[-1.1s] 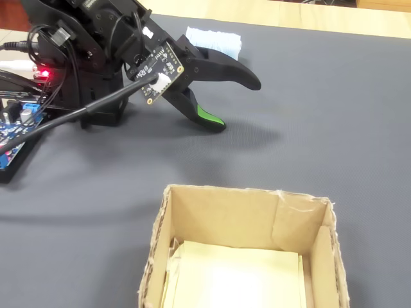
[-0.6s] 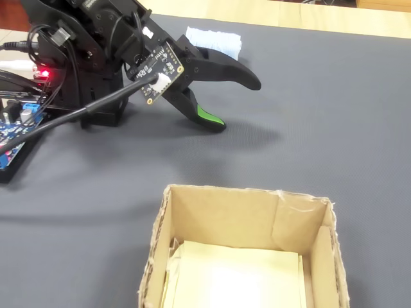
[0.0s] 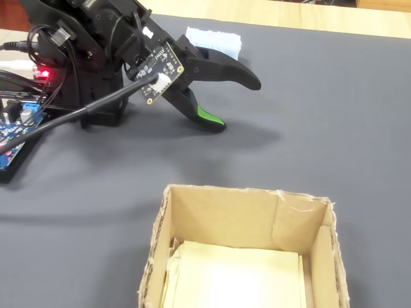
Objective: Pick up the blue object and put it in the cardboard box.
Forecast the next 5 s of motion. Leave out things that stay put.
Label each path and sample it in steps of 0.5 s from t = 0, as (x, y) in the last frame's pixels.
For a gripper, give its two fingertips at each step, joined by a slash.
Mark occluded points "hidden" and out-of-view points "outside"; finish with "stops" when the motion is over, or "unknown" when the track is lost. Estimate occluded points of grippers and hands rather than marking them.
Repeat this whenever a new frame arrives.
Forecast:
light blue spool of thread: (213, 47) (213, 47) (213, 47) (213, 47) (213, 47) (213, 47) (213, 47) (211, 48) (210, 50) (227, 54) (259, 52)
black gripper with green pads: (258, 87)/(223, 128) (258, 87)/(223, 128) (258, 88)/(223, 128) (259, 87)/(222, 123) (257, 63)/(223, 99) (247, 29)/(224, 68) (231, 28)/(215, 59) (220, 35)/(205, 61) (222, 47)/(210, 70) (238, 51)/(227, 73) (275, 49)/(250, 76)

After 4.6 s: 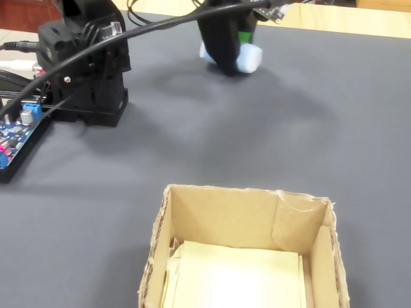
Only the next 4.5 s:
light blue spool of thread: (231, 55) (267, 51) (303, 47) (301, 85) (256, 166) (235, 228) (223, 291) stops
black gripper with green pads: (241, 52)/(231, 74) (283, 49)/(254, 77) (325, 46)/(278, 80) (320, 92)/(271, 118) (261, 189)/(231, 189) (261, 206)/(235, 205) (306, 141)/(270, 164) (321, 53)/(280, 99) (258, 98)/(220, 130) (257, 95)/(222, 130)

